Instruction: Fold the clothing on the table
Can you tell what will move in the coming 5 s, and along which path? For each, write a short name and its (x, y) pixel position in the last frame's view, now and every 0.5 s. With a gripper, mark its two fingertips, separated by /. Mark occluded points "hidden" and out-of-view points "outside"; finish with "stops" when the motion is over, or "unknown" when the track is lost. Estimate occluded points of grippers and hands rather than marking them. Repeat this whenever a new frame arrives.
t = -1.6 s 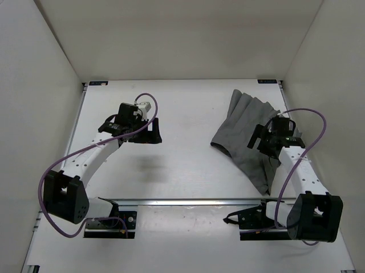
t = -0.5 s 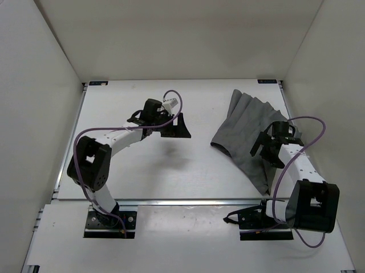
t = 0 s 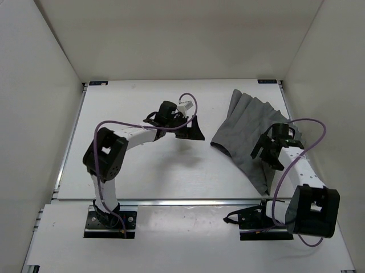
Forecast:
grey pleated skirt: (253, 135) (253, 135) (251, 135) (231, 136) (203, 145) (190, 146) (180, 141) (177, 140) (177, 140) (180, 140) (184, 139)
robot's left gripper: (193, 137)/(205, 139) (208, 142)/(219, 140) (219, 143)/(219, 143) (198, 137)/(198, 137) (173, 161)/(173, 161) (165, 169)/(165, 169) (159, 166)/(159, 166) (159, 167)/(159, 167) (159, 166)/(159, 166) (155, 152)/(155, 152) (156, 69)/(156, 69)
robot's right gripper: (254, 157)/(270, 166) (256, 159)/(272, 168) (258, 160)/(274, 169) (251, 159)/(266, 167) (228, 155)/(242, 160) (215, 148)/(217, 148) (208, 121)/(221, 123) (214, 160)/(226, 160) (215, 168)/(219, 168) (216, 148)/(216, 148) (238, 76)/(238, 76)

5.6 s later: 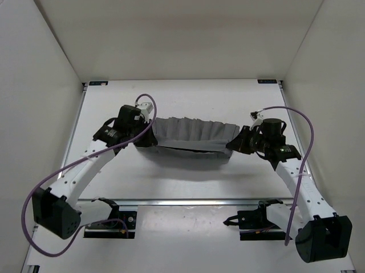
grey pleated skirt: (189, 138) (187, 113) (187, 88) (185, 144) (184, 151) (184, 150) (184, 149) (185, 149) (189, 142) stops
robot's left gripper: (156, 142)/(156, 142) (158, 87)/(158, 87) (157, 101)/(157, 101) (151, 158)/(152, 158) (154, 138)/(160, 137) (149, 123)/(160, 121) (152, 148)/(152, 148) (148, 155)/(148, 155) (154, 158)/(154, 158) (178, 152)/(178, 152) (180, 153)/(180, 153)
robot's right gripper: (228, 146)/(228, 146) (229, 91)/(229, 91) (233, 106)/(233, 106) (224, 159)/(224, 159) (224, 148)/(225, 148) (223, 127)/(236, 130) (219, 158)/(234, 162) (226, 160)/(232, 162) (234, 145)/(234, 145) (198, 130)/(198, 130) (180, 139)/(180, 139)

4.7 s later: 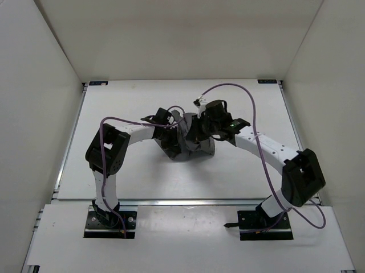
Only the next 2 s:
robot's left gripper: (181, 152)/(181, 152) (177, 154)/(177, 154) (148, 143)/(157, 139) (178, 142)/(178, 142) (166, 148)/(166, 148)
robot's right gripper: (186, 138)/(186, 138) (173, 137)/(179, 136) (197, 112)/(198, 112) (194, 135)/(194, 135) (200, 138)/(200, 138)

